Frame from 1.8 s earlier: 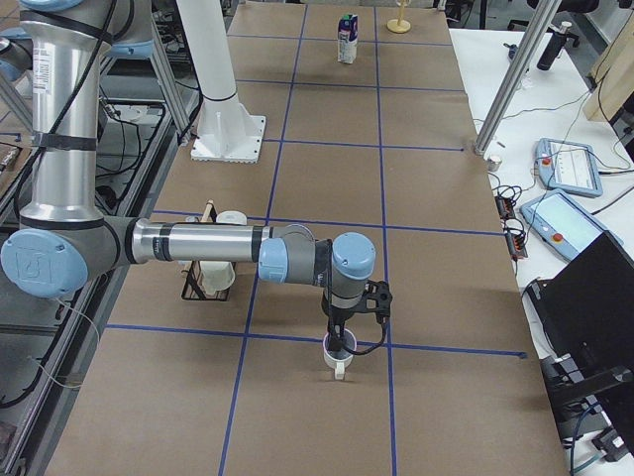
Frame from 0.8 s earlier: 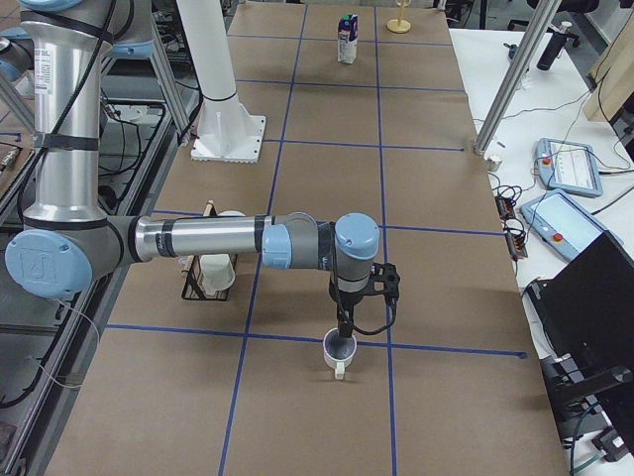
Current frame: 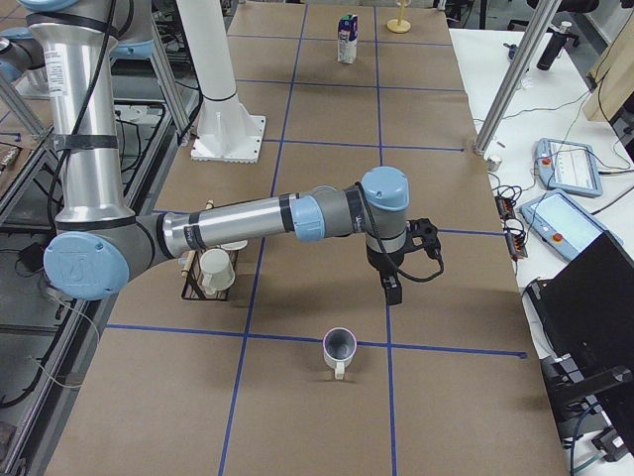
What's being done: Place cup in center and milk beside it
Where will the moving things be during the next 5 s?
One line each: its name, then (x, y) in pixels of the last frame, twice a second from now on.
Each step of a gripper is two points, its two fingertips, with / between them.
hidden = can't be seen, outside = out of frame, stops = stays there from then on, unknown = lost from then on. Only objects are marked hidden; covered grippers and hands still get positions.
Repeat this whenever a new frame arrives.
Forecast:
white mug with dark interior: (339, 351) (339, 351) (339, 351) (341, 351) (342, 350) (369, 317) (385, 260) (377, 201) (368, 158) (358, 149) (347, 140)
robot's right gripper: (381, 271)/(392, 302) (370, 280)/(380, 310) (347, 306)/(354, 334) (341, 322)/(344, 333) (339, 329)/(340, 331) (357, 305)/(357, 306) (395, 238)/(396, 239) (391, 178)/(391, 179) (364, 137)/(364, 138) (346, 121)/(346, 122) (340, 122)/(339, 123)

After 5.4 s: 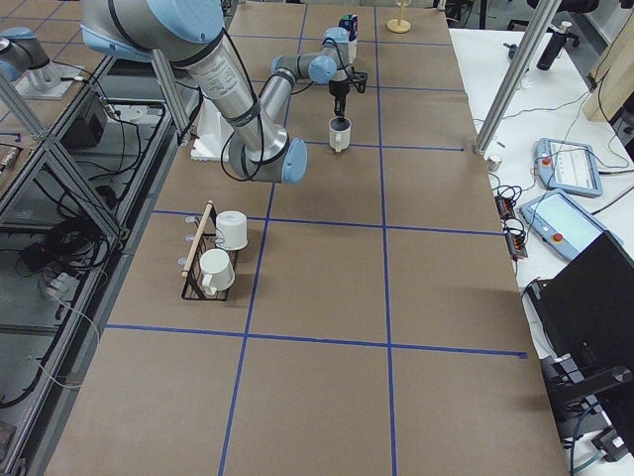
robot's left gripper: outside outside outside outside outside outside outside/(358, 5) (359, 8)/(353, 16) (354, 14)/(348, 22) (354, 18)/(348, 25) (354, 22)/(350, 26)
robot's right gripper: (341, 122)/(341, 123) (342, 118)/(342, 122) (365, 99)/(363, 114) (405, 132)/(410, 150) (410, 222)/(423, 245) (360, 312)/(371, 344) (326, 339)/(332, 374) stops

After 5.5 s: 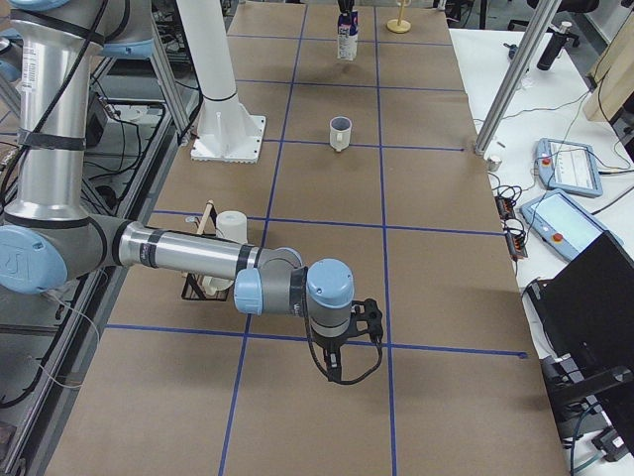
blue and white milk carton: (347, 36) (347, 50) (347, 65) (337, 92) (338, 101) (340, 107) stops
robot's left gripper: (353, 19)/(349, 22) (354, 28)/(352, 30) (352, 45)/(351, 49) (340, 75)/(340, 80) (340, 84)/(340, 90) (343, 91)/(343, 97) (346, 85)/(345, 97) (357, 51)/(352, 63) (378, 6)/(369, 17) outside outside

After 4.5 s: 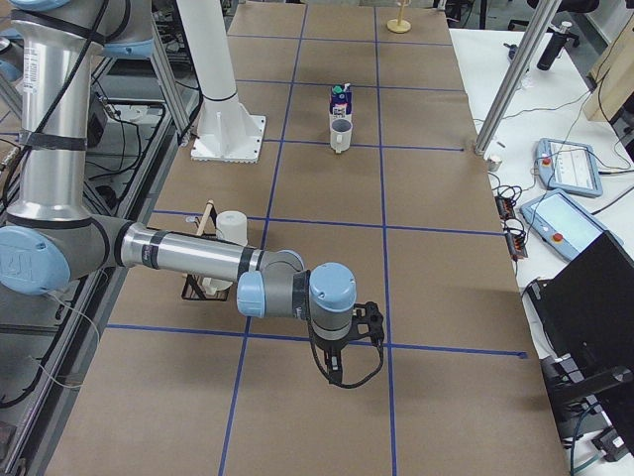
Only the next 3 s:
robot's right gripper: (328, 339)/(334, 375) (331, 337)/(336, 373) (331, 336)/(337, 372) (334, 334)/(340, 370) (339, 324)/(346, 359) (339, 306)/(345, 341) (335, 306)/(341, 341)

